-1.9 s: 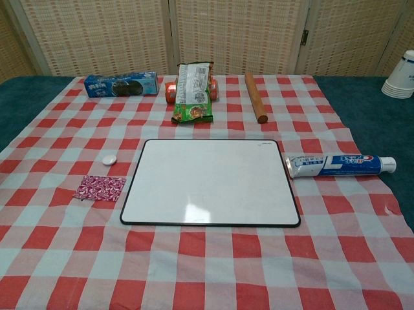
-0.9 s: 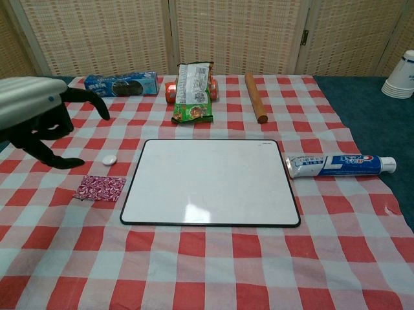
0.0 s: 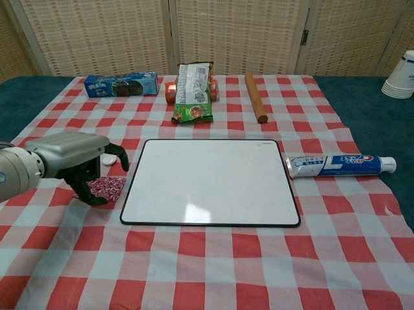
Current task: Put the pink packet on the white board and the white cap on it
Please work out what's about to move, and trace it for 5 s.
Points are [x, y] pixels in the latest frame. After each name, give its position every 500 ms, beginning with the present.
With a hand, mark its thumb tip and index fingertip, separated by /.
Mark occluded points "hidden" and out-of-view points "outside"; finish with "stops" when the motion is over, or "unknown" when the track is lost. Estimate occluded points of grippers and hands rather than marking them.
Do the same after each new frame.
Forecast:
pink patterned packet: [100, 188] [100, 188] [100, 188] [100, 188] [99, 187] [110, 181] [163, 167] [196, 168] [201, 173] stops
robot hand: [106, 201]/[126, 170] [104, 201]/[124, 170] [102, 200]/[122, 170] [99, 205]/[117, 176] [96, 199]/[110, 175] [106, 192]/[120, 170] [160, 178]/[173, 155] [193, 179]/[204, 156] [191, 176]/[209, 140] [137, 158]/[149, 134] [116, 158]/[122, 145]

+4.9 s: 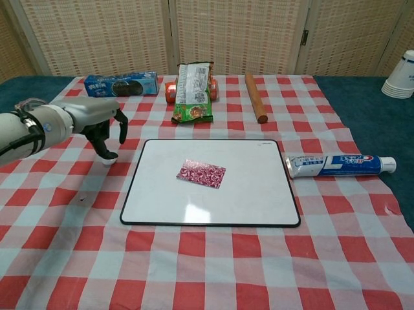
round white cap: [109, 160] [109, 160] [109, 160] [109, 160] [109, 160] [116, 155] [163, 157] [195, 162] [205, 167] [210, 172] [210, 172]
robot hand: [116, 156]/[122, 143] [115, 166]/[121, 152] [111, 166]/[118, 153] [109, 167]/[116, 154] [109, 167]/[115, 155] [116, 163]/[121, 150] [163, 166]/[169, 152] [194, 171]/[200, 157] [204, 174]/[210, 159] [204, 172]/[213, 153] [171, 141]/[182, 116]

